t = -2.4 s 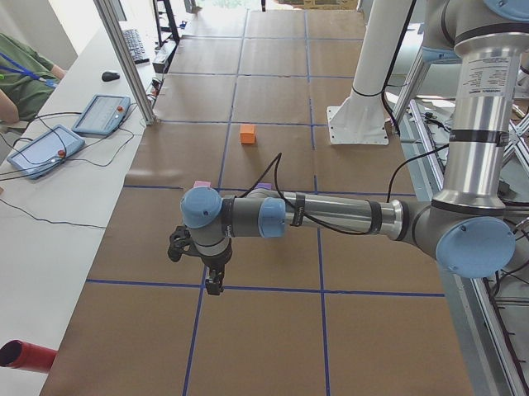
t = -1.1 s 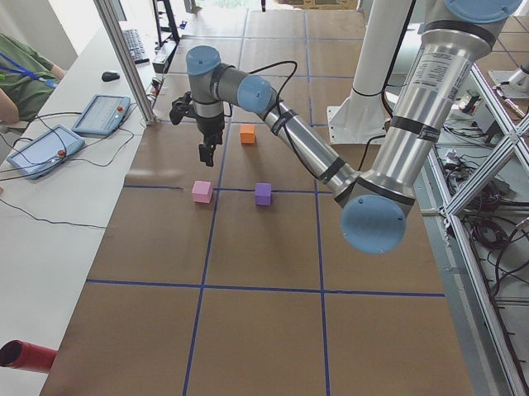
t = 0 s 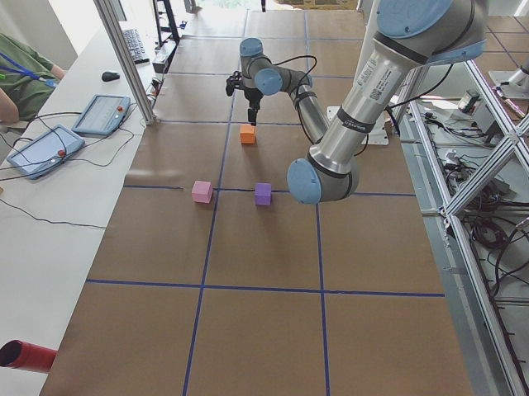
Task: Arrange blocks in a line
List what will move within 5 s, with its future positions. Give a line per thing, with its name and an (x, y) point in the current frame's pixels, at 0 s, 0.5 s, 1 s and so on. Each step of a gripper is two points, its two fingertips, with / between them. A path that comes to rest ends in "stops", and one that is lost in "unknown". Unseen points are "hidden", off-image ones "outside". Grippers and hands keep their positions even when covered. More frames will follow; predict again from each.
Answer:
orange block: (247, 134) (247, 134) (247, 134) (247, 134) (248, 133) (248, 133) (246, 129) (242, 140) (239, 157) (236, 170) (233, 182)
black robot gripper: (252, 125)/(252, 121) (250, 129)/(250, 125) (249, 133)/(249, 128) (247, 136)/(247, 131) (248, 136)/(248, 131) (248, 137)/(248, 131) (246, 133)/(246, 128) (243, 144)/(243, 138) (239, 162)/(240, 155) (236, 175)/(236, 167) (232, 187)/(233, 179)

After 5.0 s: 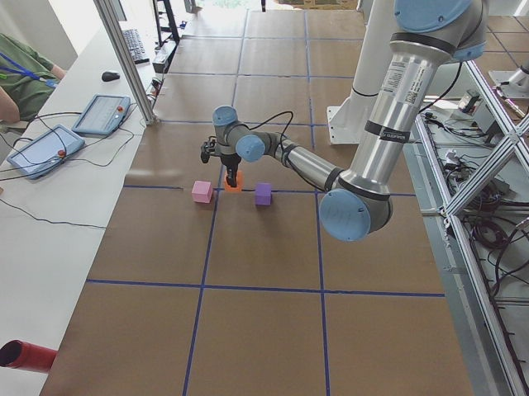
orange block: (233, 181) (234, 185) (235, 189) stops
black robot gripper: (232, 186)/(233, 179) (232, 190)/(233, 183) (232, 193)/(233, 186) (232, 196)/(233, 190) (228, 192)/(229, 187) (217, 215)/(220, 209) (205, 248)/(208, 242) (193, 281)/(197, 274) (197, 290)/(201, 283) (201, 298)/(206, 291) (205, 300)/(209, 293)

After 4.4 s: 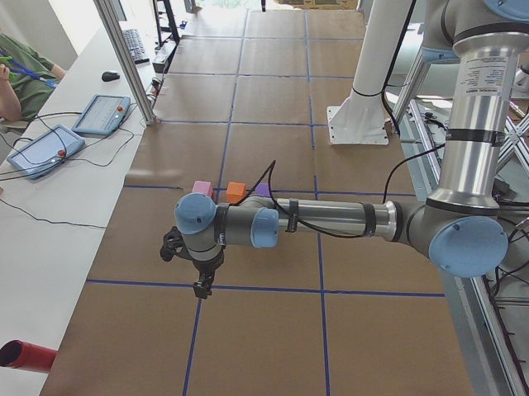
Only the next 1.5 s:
black robot gripper: (201, 298)/(205, 290) (205, 300)/(208, 293) (209, 302)/(212, 295) (212, 304)/(214, 296)

